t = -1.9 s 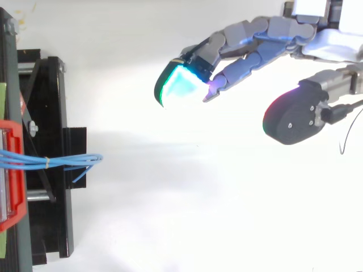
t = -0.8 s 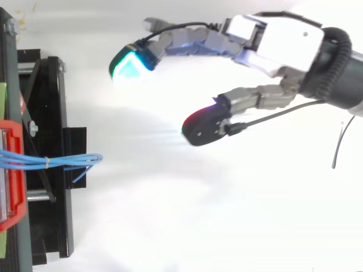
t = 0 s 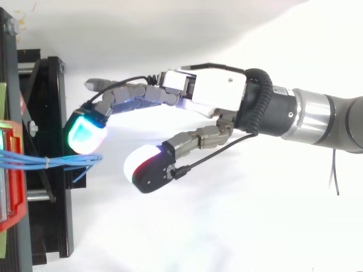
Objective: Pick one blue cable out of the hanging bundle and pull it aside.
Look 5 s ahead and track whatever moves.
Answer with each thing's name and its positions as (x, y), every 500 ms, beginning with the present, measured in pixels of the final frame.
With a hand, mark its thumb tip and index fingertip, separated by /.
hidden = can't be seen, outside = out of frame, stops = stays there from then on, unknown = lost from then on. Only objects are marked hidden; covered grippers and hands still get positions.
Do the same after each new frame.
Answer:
blue cable: (50, 159) (53, 166) (52, 172) (50, 177) (48, 183) (45, 188) (44, 181) (43, 176) (44, 172) (48, 164) (50, 158)
tied bundle of blue cables: (51, 163) (54, 169) (53, 175) (51, 180) (49, 185) (47, 190) (45, 184) (44, 180) (46, 176) (49, 169) (51, 164)
robot hand with glowing fingertips: (127, 173)/(82, 151) (113, 188)/(75, 165) (103, 195)/(73, 178) (100, 206)/(73, 192) (97, 216)/(74, 206) (94, 227)/(75, 219) (86, 214)/(73, 209) (77, 207)/(69, 203) (71, 203)/(67, 200) (71, 196)/(68, 193) (69, 188)/(69, 184)

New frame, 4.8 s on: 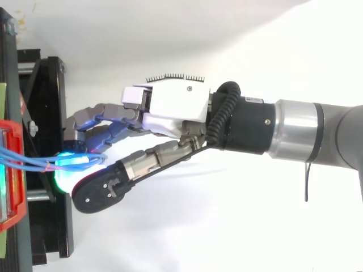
blue cable: (50, 159) (50, 156) (49, 153) (45, 147) (53, 141) (60, 135) (66, 135) (66, 134) (65, 132) (68, 131) (72, 129)
tied bundle of blue cables: (51, 165) (50, 161) (48, 157) (45, 151) (54, 146) (62, 140) (67, 139) (66, 139) (64, 138) (65, 139) (69, 139)
robot hand with glowing fingertips: (70, 192)/(69, 189) (68, 182)/(68, 177) (65, 173)/(66, 167) (60, 167)/(62, 163) (66, 165)/(68, 160) (72, 164)/(74, 156) (66, 146)/(76, 154) (68, 147)/(76, 152) (77, 154)/(76, 150) (89, 165)/(75, 149) (87, 158)/(76, 147)

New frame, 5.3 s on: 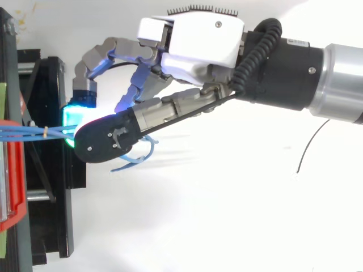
blue cable: (76, 128) (81, 127) (90, 123) (89, 122) (92, 121) (94, 118) (102, 117) (101, 121) (96, 123) (82, 130) (79, 134)
tied bundle of blue cables: (74, 138) (77, 138) (84, 137) (81, 138) (82, 137) (82, 137) (85, 136) (82, 138) (76, 140) (55, 141) (53, 143)
robot hand with glowing fingertips: (74, 139)/(79, 146) (88, 146)/(88, 143) (101, 145)/(101, 138) (109, 148)/(105, 135) (96, 126)/(102, 133) (98, 127)/(103, 131) (103, 129)/(108, 130) (119, 134)/(124, 133) (129, 134)/(131, 132) (135, 133)/(131, 130) (131, 138)/(125, 134)

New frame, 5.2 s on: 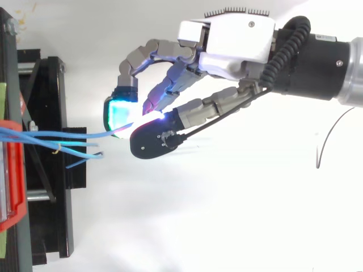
blue cable: (78, 136) (77, 132) (80, 125) (83, 119) (81, 117) stops
robot hand with glowing fingertips: (129, 140)/(123, 135) (126, 137)/(120, 133) (135, 132)/(128, 129) (141, 129)/(133, 125) (139, 128)/(130, 125) stops

